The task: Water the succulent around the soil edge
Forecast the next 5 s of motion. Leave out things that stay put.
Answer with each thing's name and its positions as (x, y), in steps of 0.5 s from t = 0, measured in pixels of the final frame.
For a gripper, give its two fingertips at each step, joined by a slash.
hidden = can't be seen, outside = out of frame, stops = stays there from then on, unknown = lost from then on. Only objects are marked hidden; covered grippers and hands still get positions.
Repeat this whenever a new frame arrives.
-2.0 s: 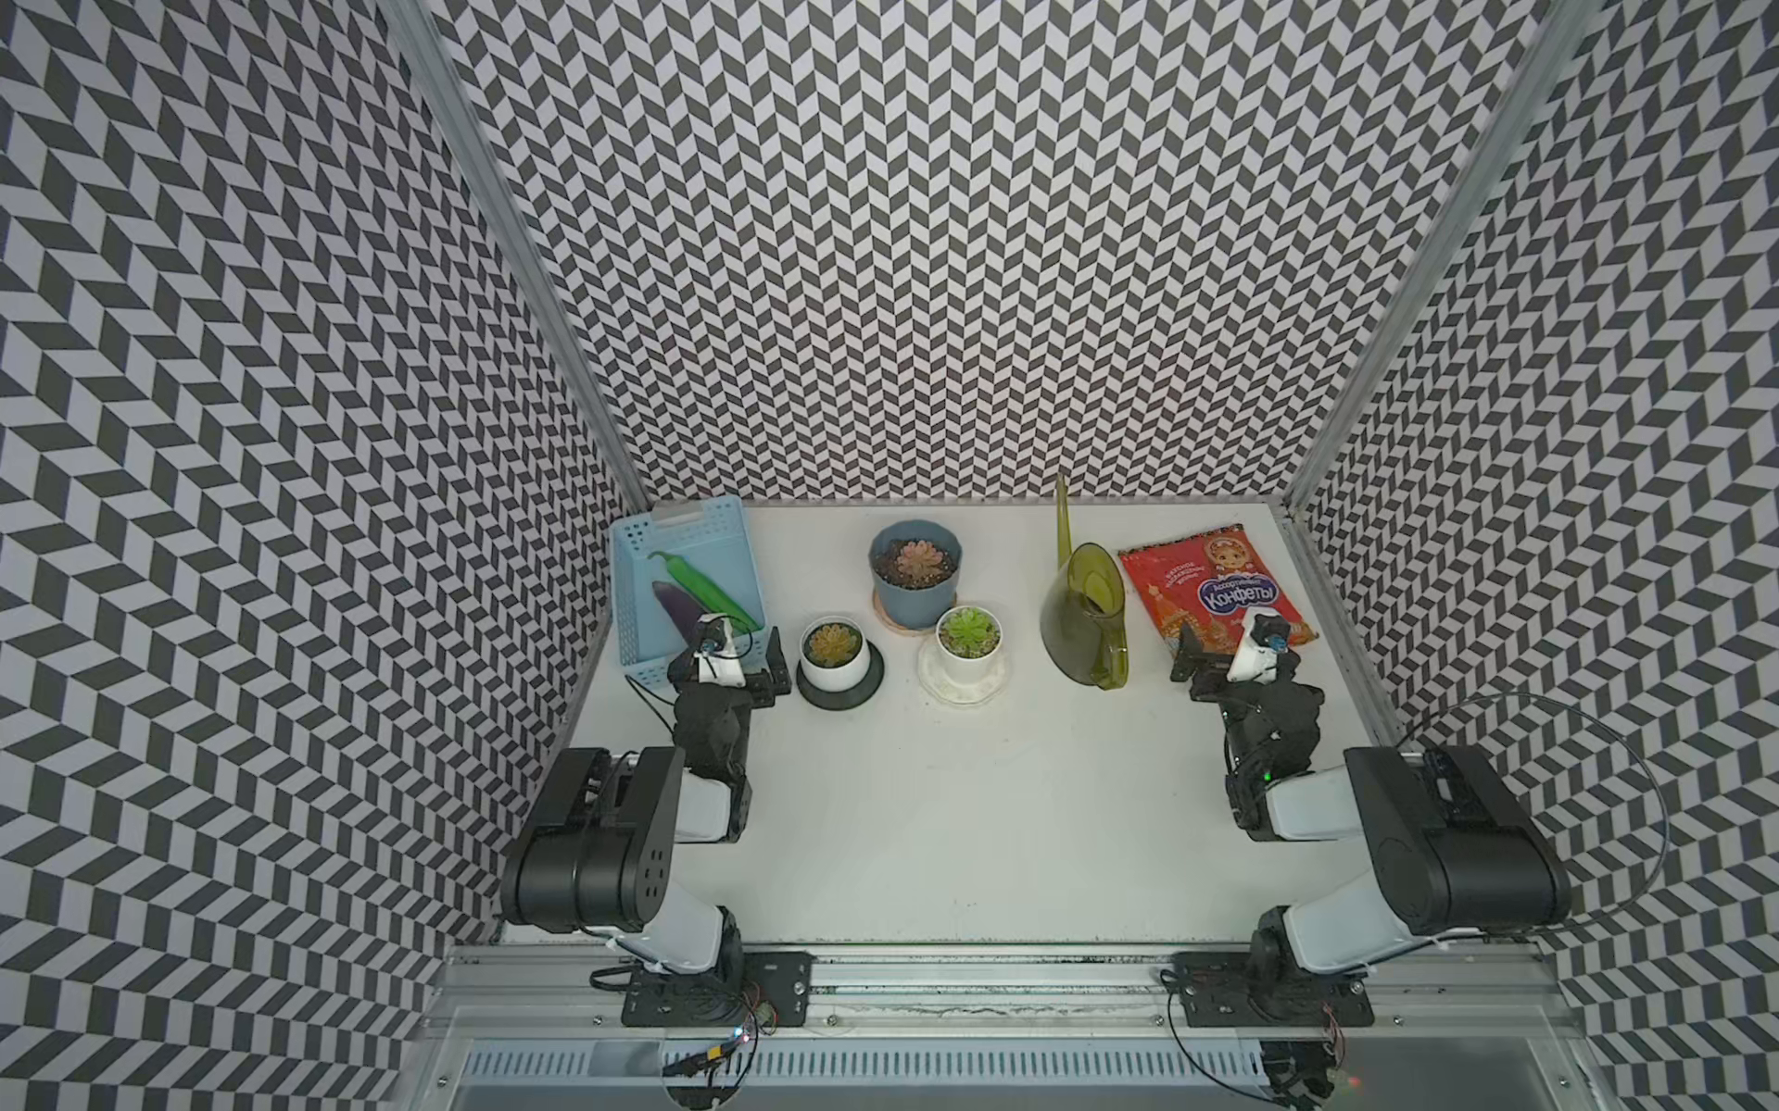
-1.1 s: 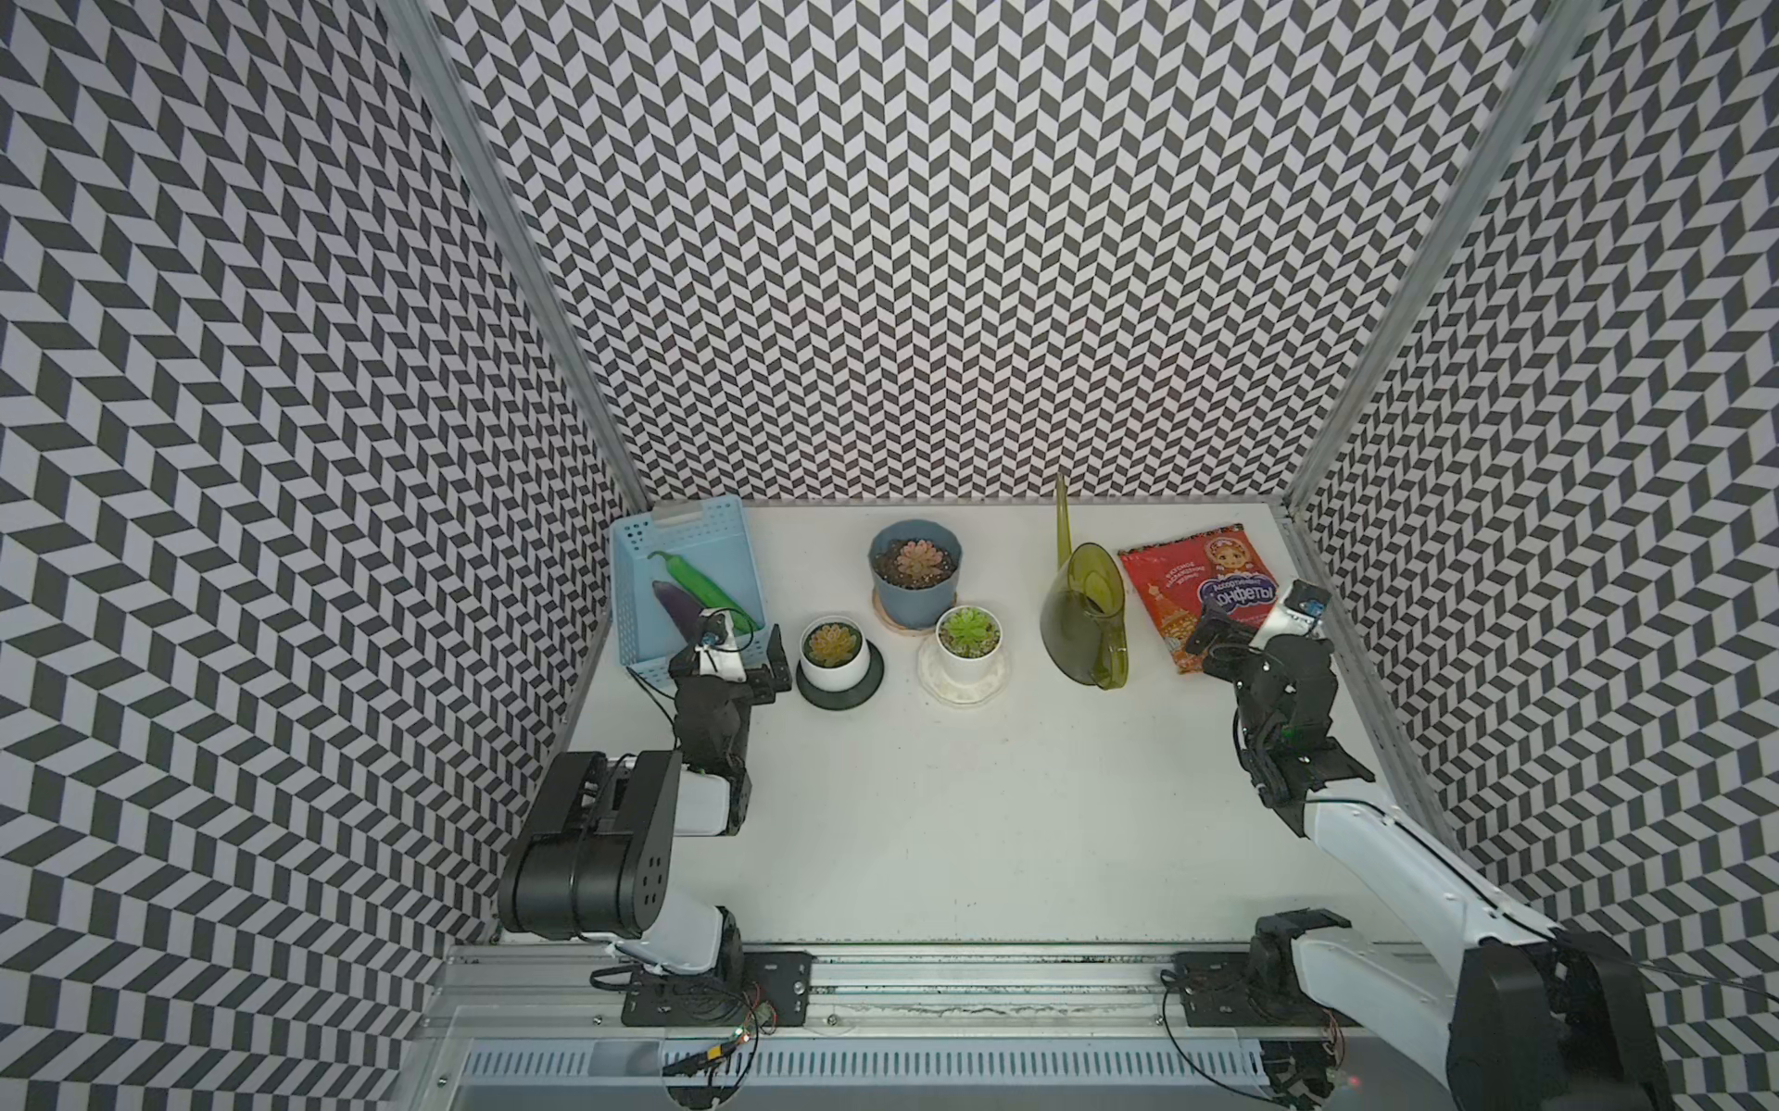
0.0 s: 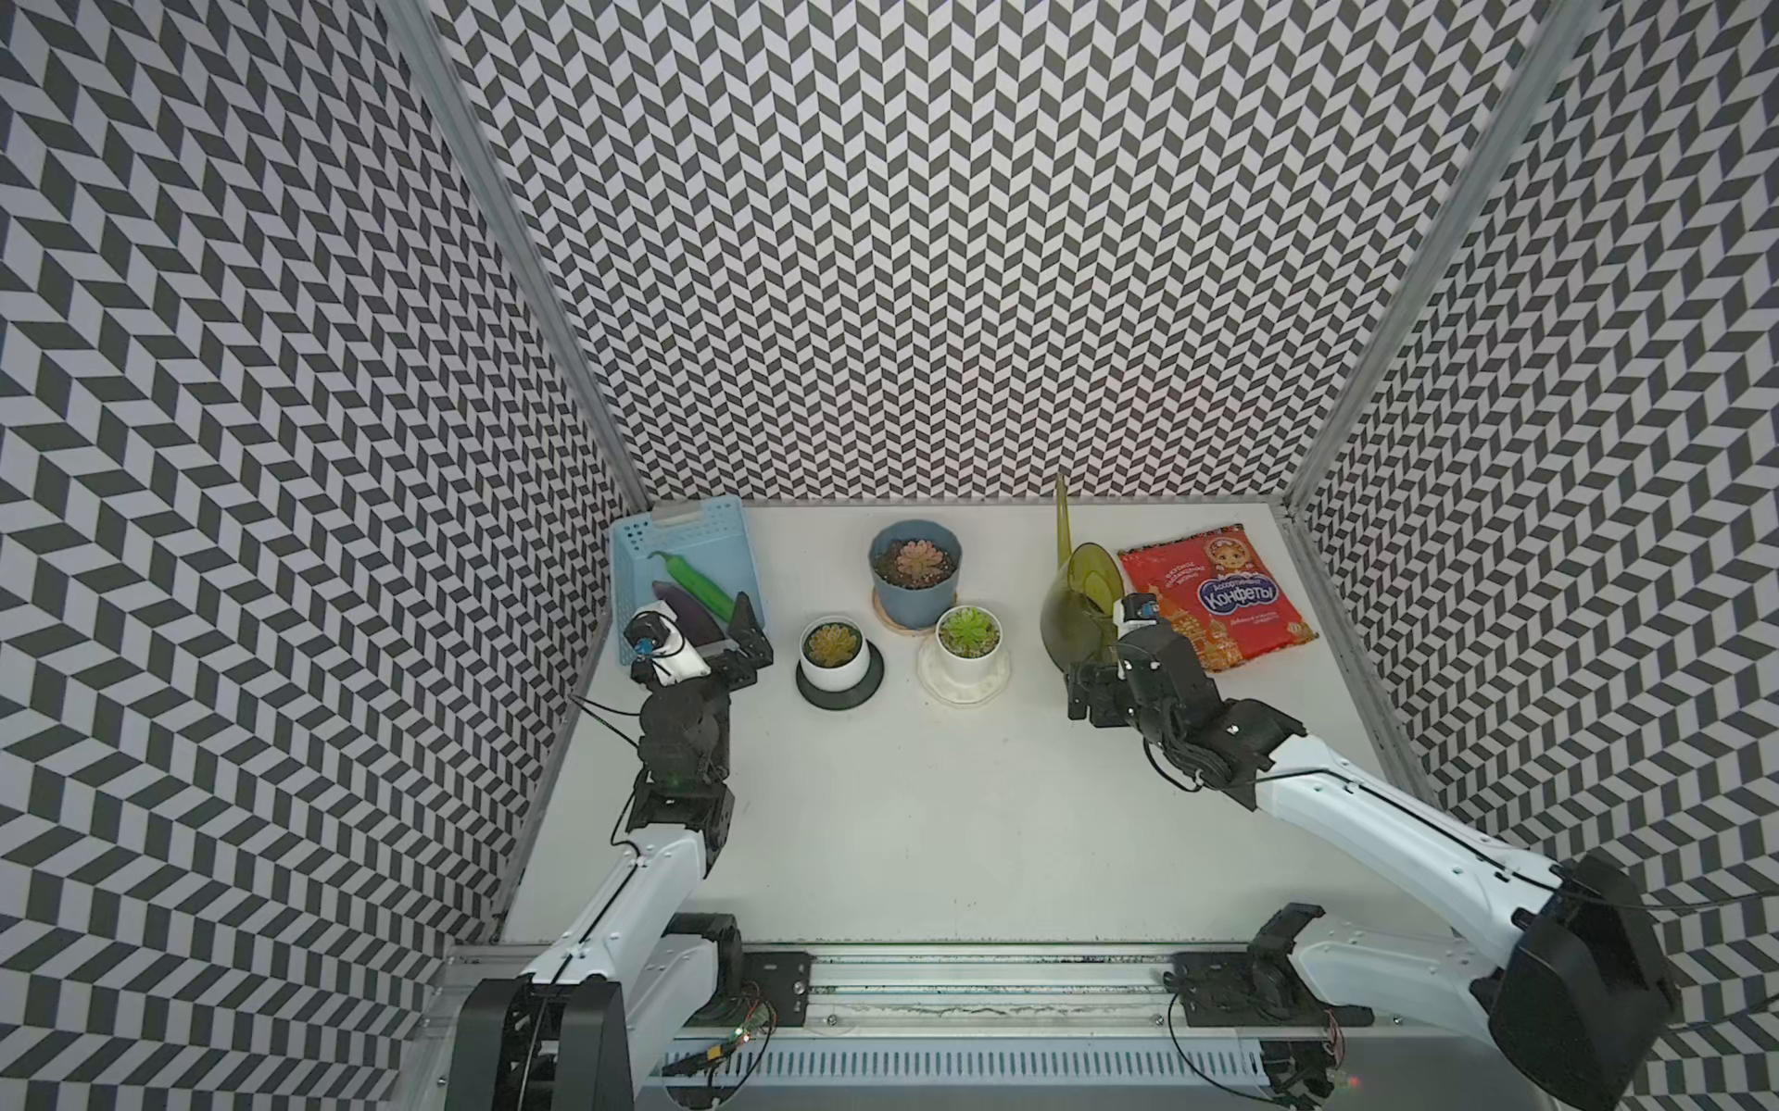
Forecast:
translucent green watering can: (1084, 614) (1084, 614) (1084, 614) (1089, 614) (1112, 623) (1120, 636) (1082, 657) (1034, 679) (992, 696) (977, 689) (967, 685)
robot's right gripper: (1067, 672)/(1134, 669) (1084, 662)/(1133, 659) (1088, 642)/(1123, 639) (1094, 653)/(1113, 651) (1117, 654)/(1135, 652) (1134, 669)/(1154, 665) (1108, 673)/(1128, 667) (1059, 725)/(1076, 718) (1023, 723)/(1039, 717) (994, 709)/(1011, 704) (994, 715)/(1011, 710)

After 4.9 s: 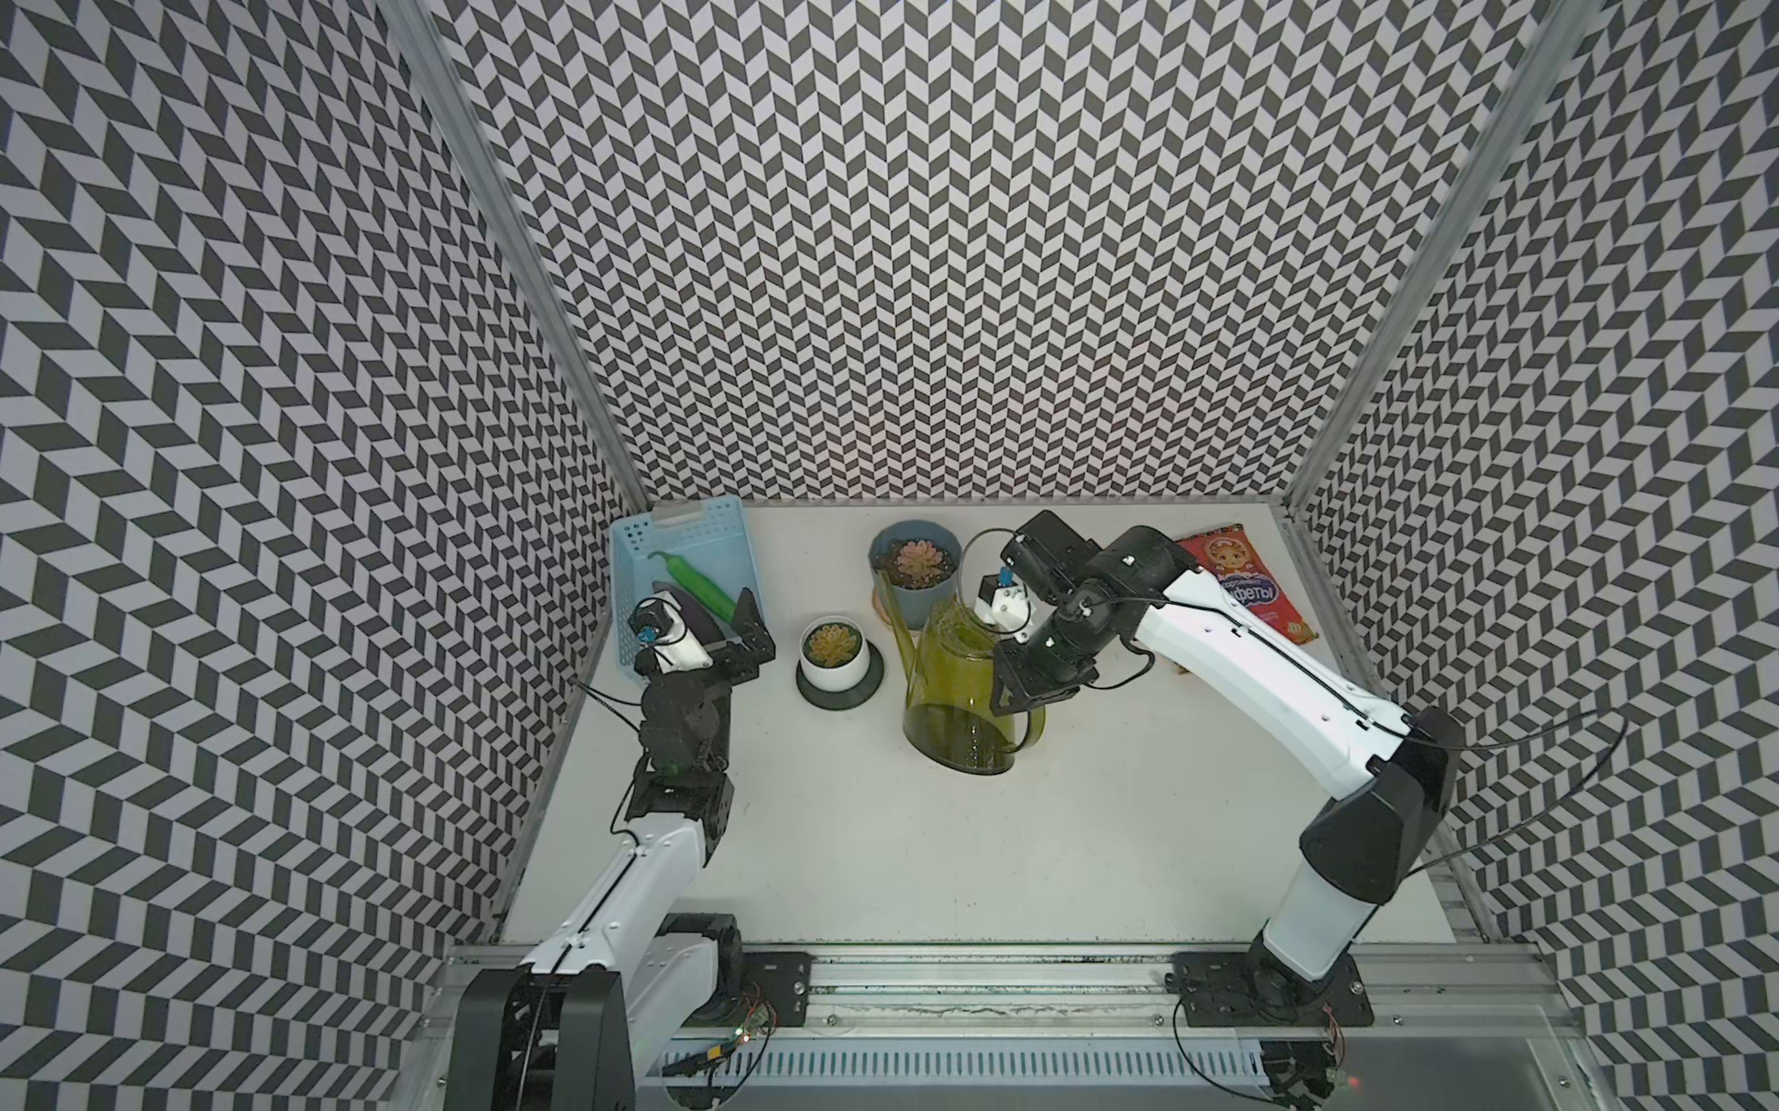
translucent green watering can: (965, 683) (976, 693) (983, 697) (997, 704) (1021, 688) (1031, 670) (1032, 650) (1026, 642) (1019, 647) (1012, 655) (1009, 628)
robot's left gripper: (678, 618)/(749, 594) (680, 617)/(750, 594) (681, 616)/(751, 594) (680, 616)/(751, 593) (683, 615)/(753, 594) (683, 615)/(753, 594) (684, 616)/(754, 594) (684, 616)/(754, 594) (695, 597)/(765, 580) (726, 578)/(792, 567) (800, 546)/(866, 555)
robot's right gripper: (992, 710)/(1009, 705) (1004, 724)/(1021, 719) (1010, 721)/(1027, 716) (1027, 730)/(1045, 725) (1049, 715)/(1066, 712) (1066, 699)/(1083, 697) (1071, 680)/(1088, 679) (1060, 671)/(1076, 671) (1058, 681)/(1074, 681) (1054, 696)/(1070, 694) (1028, 661)/(1045, 656)

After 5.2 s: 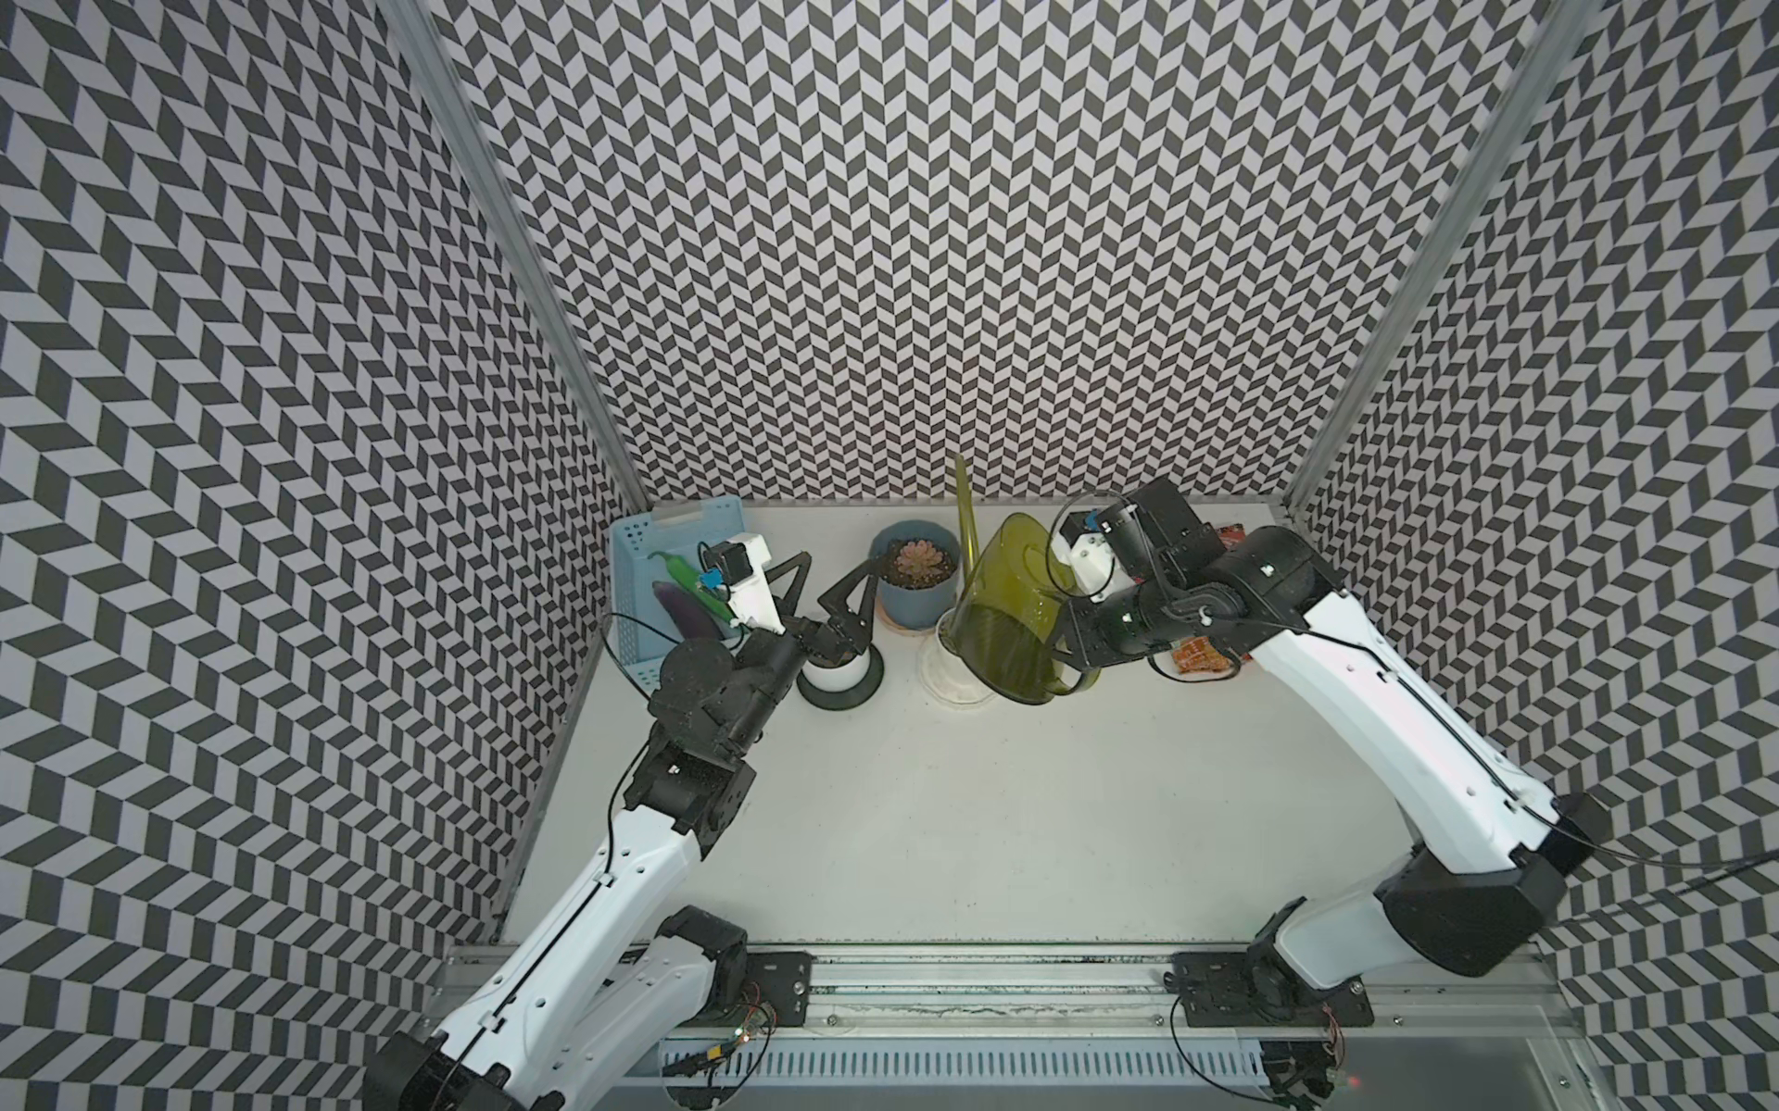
translucent green watering can: (1009, 608) (1098, 675) (1112, 747) (1106, 739) (1085, 734) (1074, 731) (1076, 733) (1073, 731) (1085, 695) (1030, 649) (906, 683)
robot's left gripper: (810, 556)/(874, 564) (864, 585)/(923, 600) (860, 604)/(921, 613) (849, 603)/(912, 609) (863, 594)/(929, 601) (951, 686)/(1011, 716) (1035, 788)/(1090, 832) (1050, 773)/(1079, 792) (1047, 761)/(1065, 774) (989, 654)/(1009, 665) (861, 716)/(882, 722)
robot's right gripper: (1047, 649)/(1066, 645) (1117, 713)/(1138, 711) (1128, 791)/(1149, 788) (1120, 784)/(1150, 782) (1100, 771)/(1133, 770) (1075, 710)/(1109, 710) (1155, 652)/(1236, 665) (1186, 642)/(1276, 662) (1185, 639)/(1274, 659) (1189, 629)/(1281, 648) (1175, 614)/(1267, 630)

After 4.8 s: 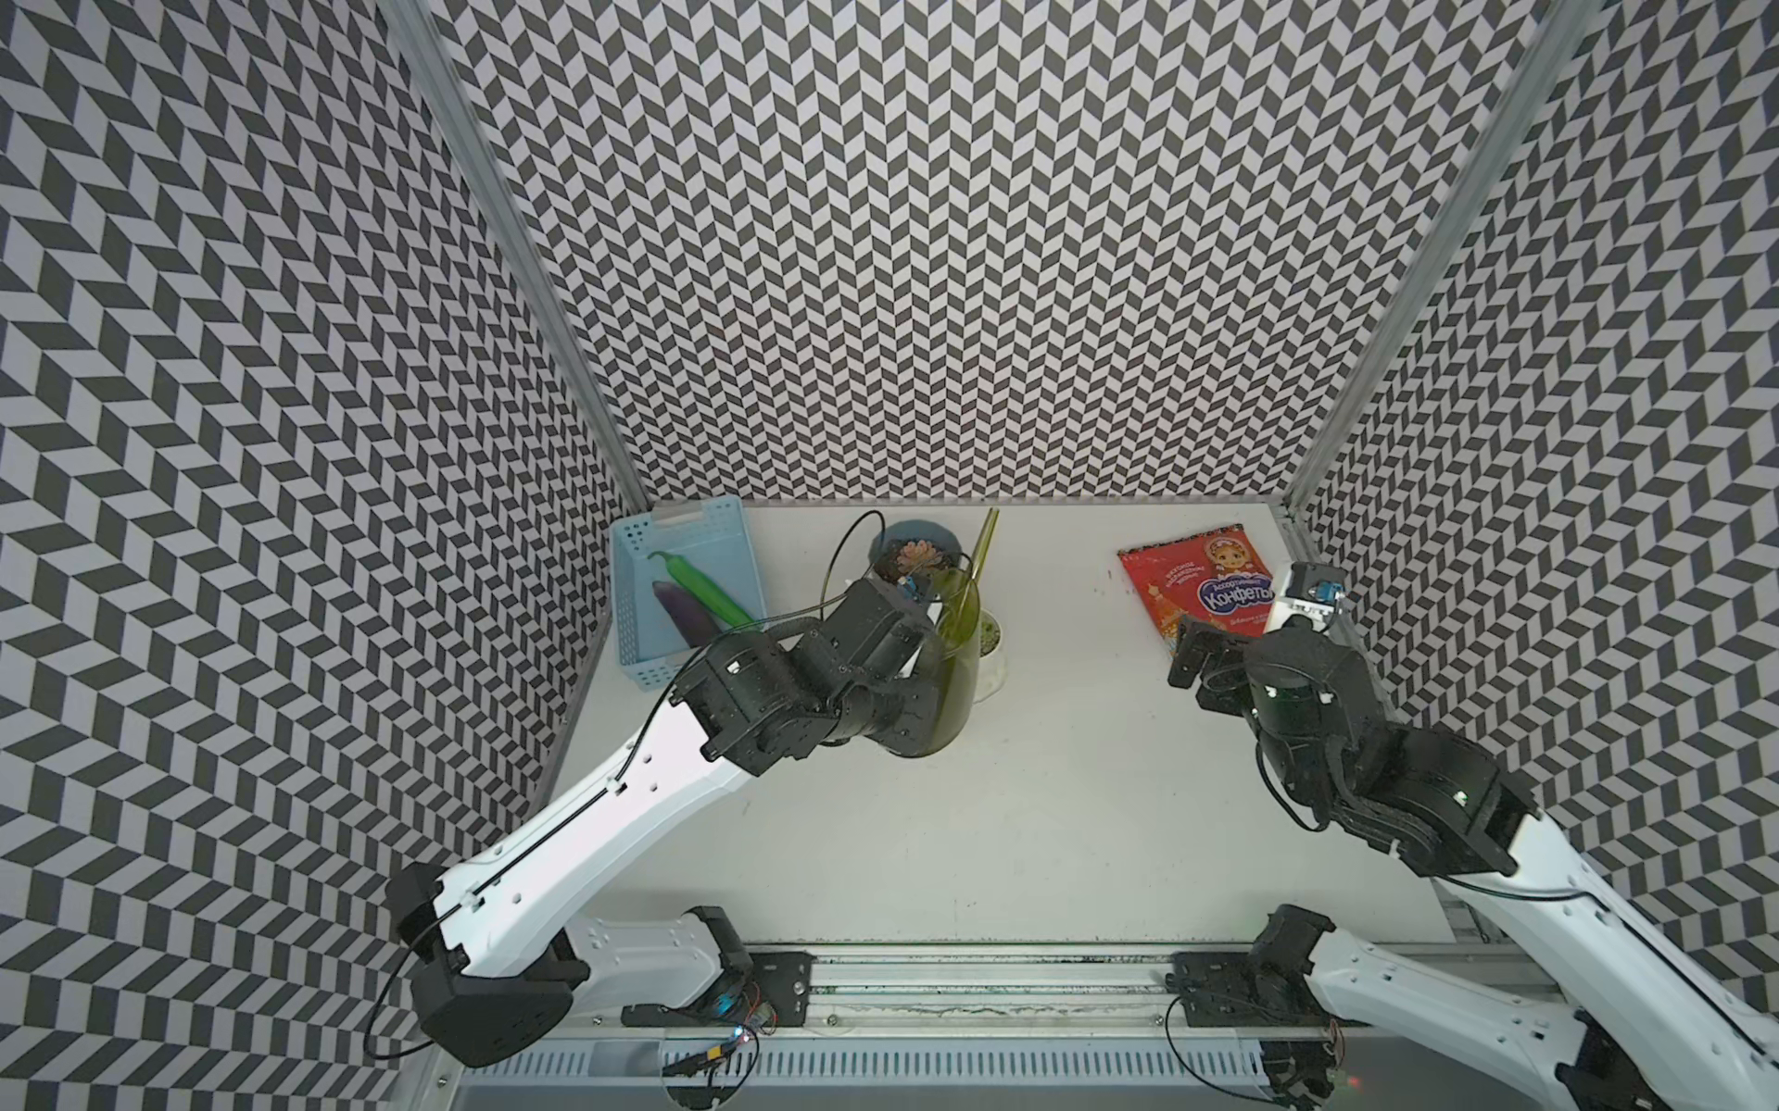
translucent green watering can: (931, 661) (867, 717) (876, 753) (878, 764) (882, 767) (890, 775) (901, 778) (908, 767) (917, 759) (928, 745) (932, 729)
robot's left gripper: (908, 692)/(928, 700) (840, 744)/(860, 748) (851, 776)/(871, 780) (856, 785)/(875, 790) (858, 787)/(877, 793) (869, 799)/(887, 805) (877, 797)/(895, 804) (882, 788)/(901, 795) (894, 773)/(912, 780) (906, 760)/(924, 767) (911, 743)/(930, 750)

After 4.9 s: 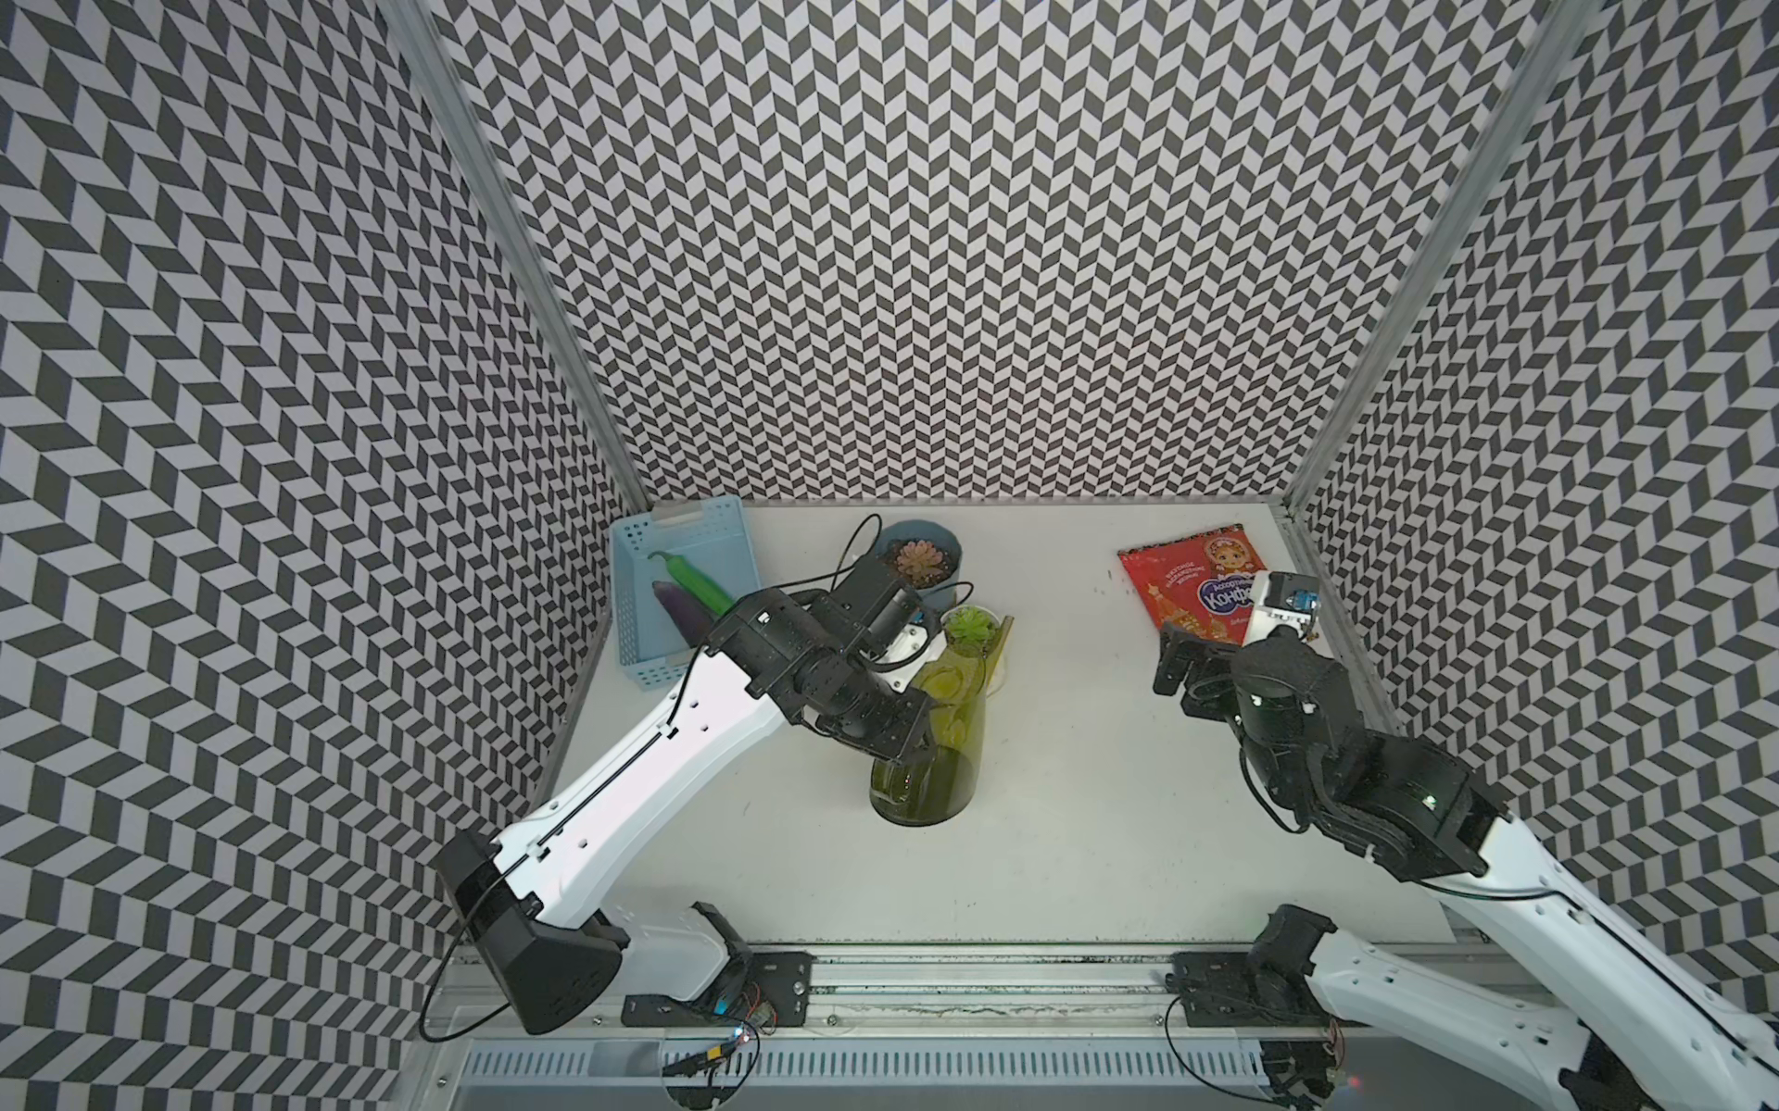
translucent green watering can: (934, 730) (925, 722) (916, 713) (897, 704) (886, 718) (878, 733) (881, 753) (884, 761) (914, 764) (943, 767) (975, 769)
robot's left gripper: (911, 746)/(929, 753) (908, 739)/(927, 746) (896, 729)/(915, 735) (874, 716)/(893, 721) (862, 735)/(881, 739) (855, 753)/(874, 758) (857, 773)/(875, 778) (857, 783)/(875, 788) (872, 789)/(889, 794) (899, 789)/(915, 796) (934, 796)/(950, 805)

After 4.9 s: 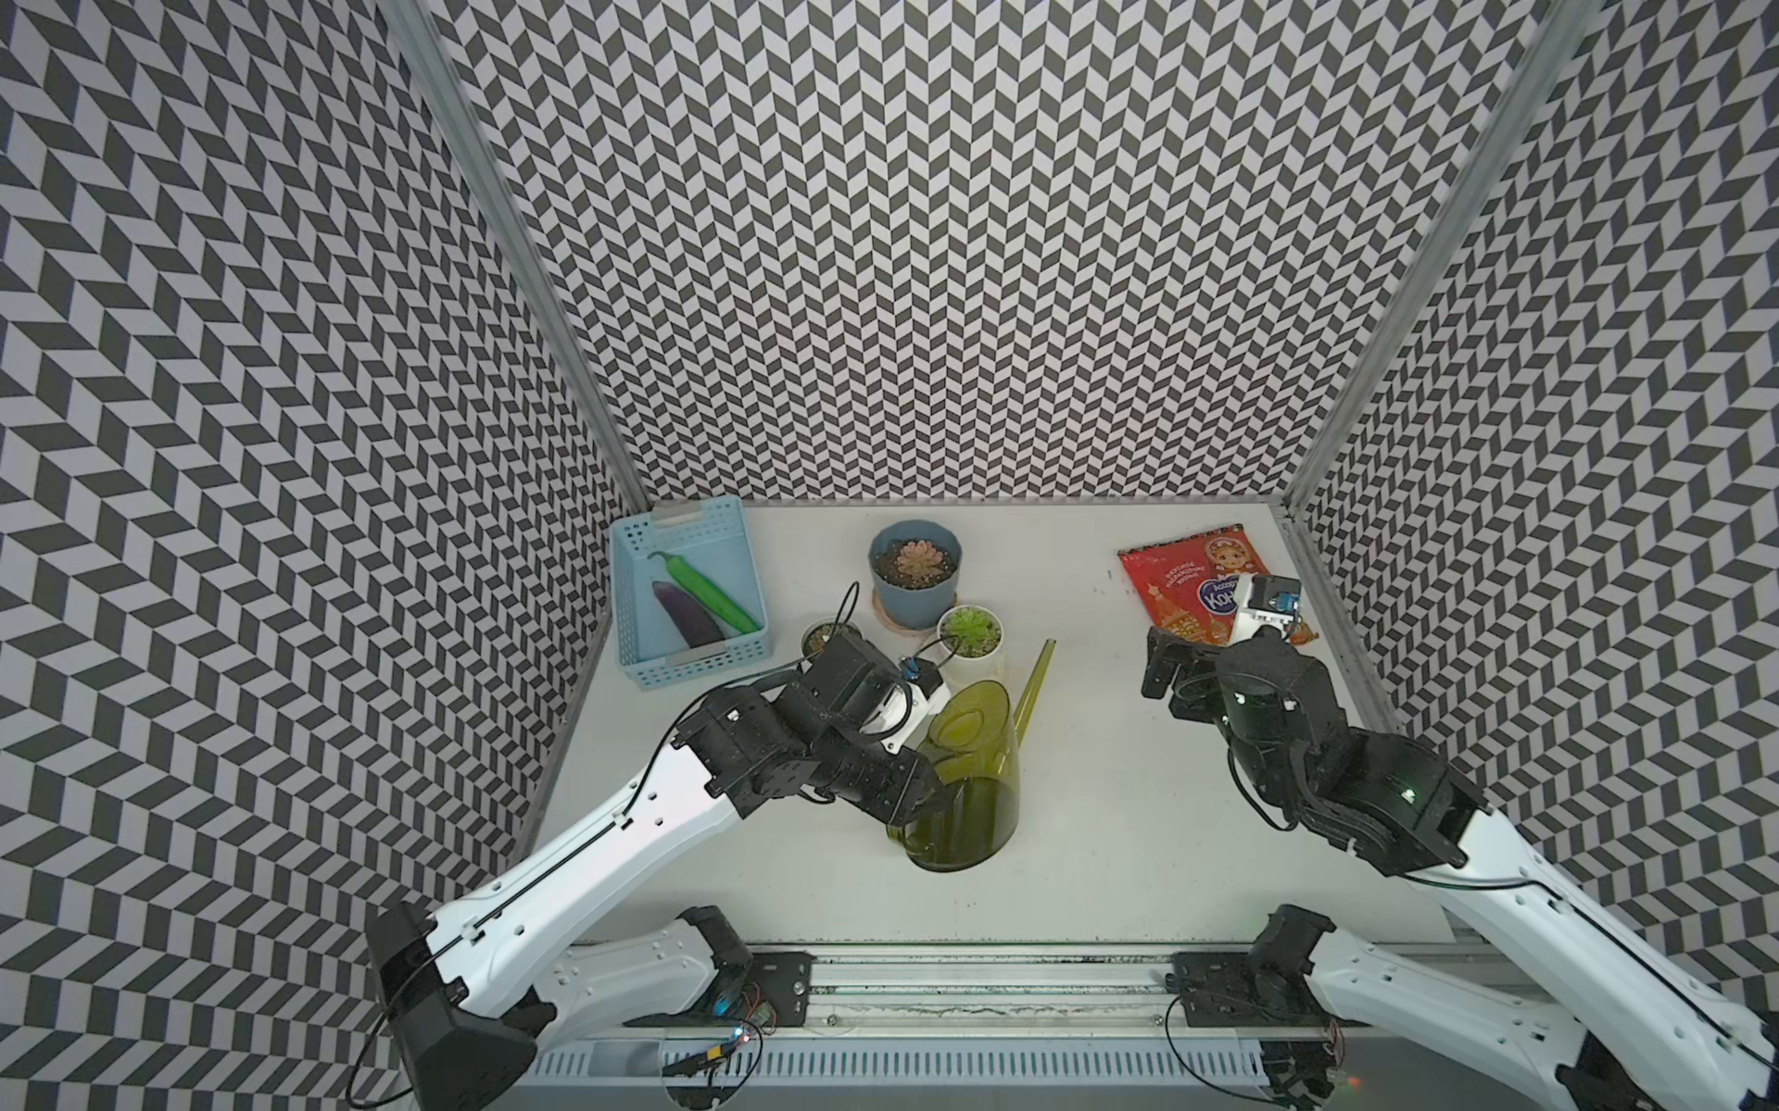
translucent green watering can: (967, 769) (1007, 768) (1034, 754) (1040, 727) (1042, 725) (1042, 725) (1042, 725) (1042, 725) (1054, 725) (1074, 705) (1091, 678)
robot's left gripper: (929, 794)/(945, 803) (967, 807)/(982, 819) (1002, 791)/(1019, 803) (1016, 768)/(1054, 791) (1009, 745)/(1079, 796) (905, 707)/(984, 734) (871, 708)/(952, 725) (865, 711)/(946, 726) (861, 710)/(941, 724) stops
robot's right gripper: (1152, 632)/(1240, 644) (1160, 635)/(1247, 650) (1159, 644)/(1243, 661) (1157, 654)/(1241, 670) (1138, 678)/(1218, 689) (1063, 765)/(1135, 761) (1029, 771)/(1103, 770) (1006, 761)/(1079, 759) (1026, 769)/(1086, 768) (1077, 743)/(1127, 746) (1089, 755)/(1107, 754)

